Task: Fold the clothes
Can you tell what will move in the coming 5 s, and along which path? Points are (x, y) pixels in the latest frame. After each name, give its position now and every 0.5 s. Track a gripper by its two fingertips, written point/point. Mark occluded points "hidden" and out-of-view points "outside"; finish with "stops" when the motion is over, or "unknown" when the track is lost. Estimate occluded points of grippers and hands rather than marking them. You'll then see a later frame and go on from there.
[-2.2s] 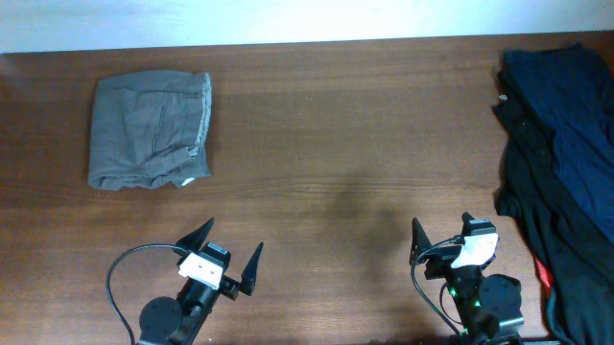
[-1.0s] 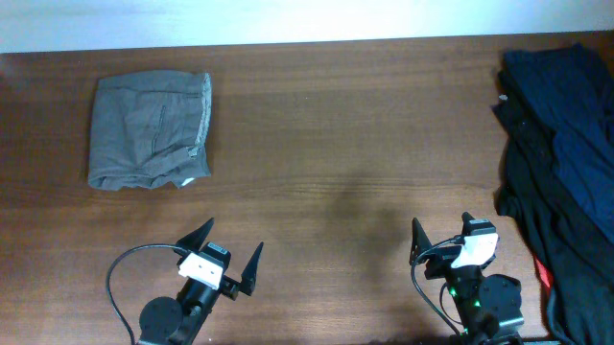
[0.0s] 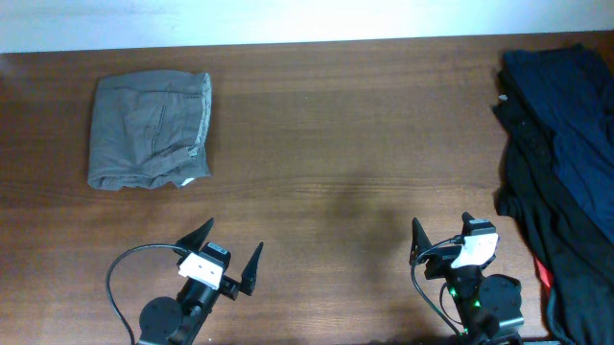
robot's left gripper: (214, 220)/(261, 243) (214, 220)/(261, 243) (214, 220)/(261, 243) (214, 220)/(261, 243) (211, 217)/(259, 239) (203, 212)/(254, 234) (193, 158)/(250, 173) (206, 144)/(259, 157) (206, 146)/(259, 159) stops
robot's right gripper: (415, 219)/(463, 214) (415, 219)/(463, 214) (415, 219)/(463, 214) (415, 219)/(463, 214) (392, 232)/(434, 215) (410, 214)/(457, 205) (438, 143)/(494, 153) (548, 96)/(583, 123) (577, 101)/(608, 133) (586, 120)/(589, 123) (570, 103)/(609, 126)

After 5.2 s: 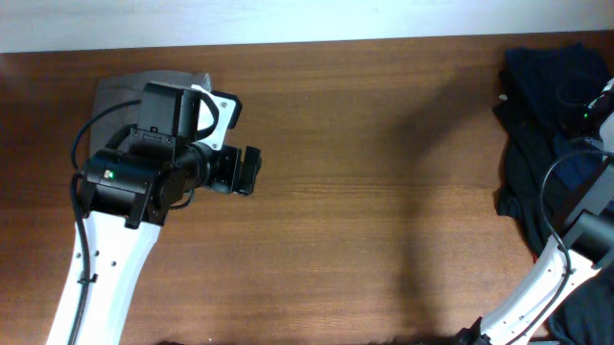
navy blue shorts: (571, 127) (516, 117) (400, 161) (346, 202) (340, 213) (355, 205) (380, 193) (393, 186) (387, 186) (359, 189) (347, 195)
robot's left gripper: (206, 151)/(259, 164) (205, 151)/(259, 164) (181, 150)/(242, 166) (173, 162)/(235, 178) (206, 149)/(258, 160) (216, 152)/(265, 162) (217, 149)/(266, 159) (230, 147)/(274, 156) (268, 156)/(269, 156) (216, 209)/(216, 209) (200, 212)/(200, 212)
robot's right gripper: (565, 121)/(583, 131) (559, 66)/(559, 66) (381, 108)/(388, 107) (396, 123)/(437, 115) (396, 194)/(429, 194) (411, 239)/(418, 240) (471, 179)/(474, 180) (461, 182)/(489, 198) (449, 183)/(475, 199) (444, 174)/(466, 186) (451, 208)/(452, 208)

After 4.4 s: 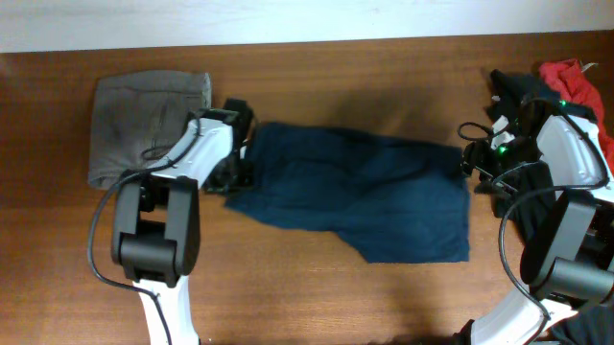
navy blue shorts: (363, 188) (343, 195) (360, 199) (372, 204) (342, 205) (310, 205) (341, 213) (343, 212) (338, 209) (321, 212) (313, 218)
robot's left gripper: (231, 199)/(231, 199) (205, 211)/(205, 211) (220, 194)/(237, 191) (263, 178)/(292, 181) (243, 201)/(243, 201) (247, 163)/(248, 163) (358, 213)/(386, 222) (290, 162)/(341, 168) (270, 189)/(312, 193) (275, 215)/(275, 215) (257, 228)/(274, 229)
robot's right gripper: (451, 175)/(473, 188) (439, 200)/(439, 200) (451, 200)/(475, 213) (447, 198)/(472, 212) (449, 205)/(472, 219) (449, 205)/(471, 220) (449, 205)/(471, 220) (428, 189)/(447, 202) (382, 224)/(390, 226) (393, 232)/(400, 234) (388, 219)/(401, 220)

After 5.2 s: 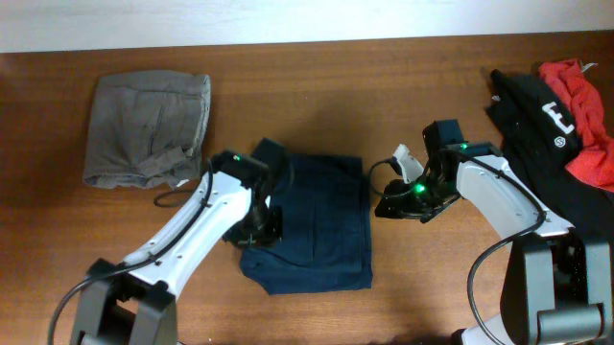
navy blue shorts: (312, 222) (312, 221) (318, 215) (325, 209) (331, 202) (332, 201) (333, 199) (328, 200) (319, 196) (305, 185) (218, 104)
robot's left gripper: (255, 248)/(266, 247) (276, 275)/(276, 275) (273, 208)/(273, 208) (226, 204)/(265, 187) (261, 225)/(288, 207) (289, 225)/(308, 216) (292, 205)/(293, 205) (273, 221)/(300, 211) (290, 216)/(314, 211) (297, 221)/(299, 220) (215, 85)/(217, 84)
robot's right gripper: (377, 212)/(385, 212) (335, 185)/(335, 185) (372, 227)/(372, 227) (370, 235)/(370, 235) (370, 234)/(371, 234) (368, 234)/(368, 234) (371, 228)/(371, 228) (366, 209)/(366, 209) (361, 213)/(361, 213) (374, 227)/(374, 227) (391, 194)/(391, 194)

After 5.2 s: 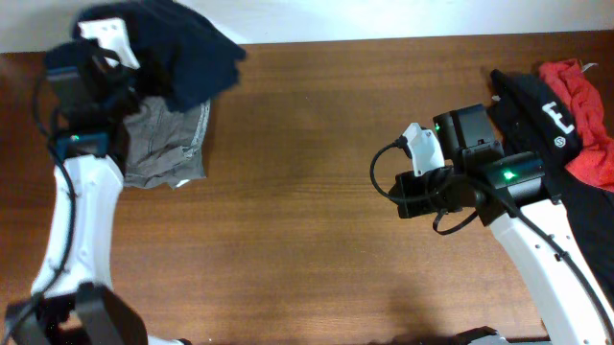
navy blue shorts: (163, 53) (135, 102) (141, 127) stops
robot's left gripper: (166, 42)/(170, 42) (148, 115)/(151, 113) (147, 186)/(171, 150) (108, 186)/(172, 180) (90, 235)/(164, 230) (105, 270)/(175, 263) (105, 270)/(175, 263) (105, 270)/(175, 263) (94, 249)/(167, 243) (175, 202)/(232, 219) (197, 220)/(246, 237)
robot's right gripper: (392, 197)/(392, 197) (394, 203)/(394, 203) (394, 203)/(394, 203) (392, 161)/(438, 143) (420, 195)/(477, 163) (449, 221)/(511, 203) (416, 225)/(465, 214) (410, 219)/(458, 208) stops

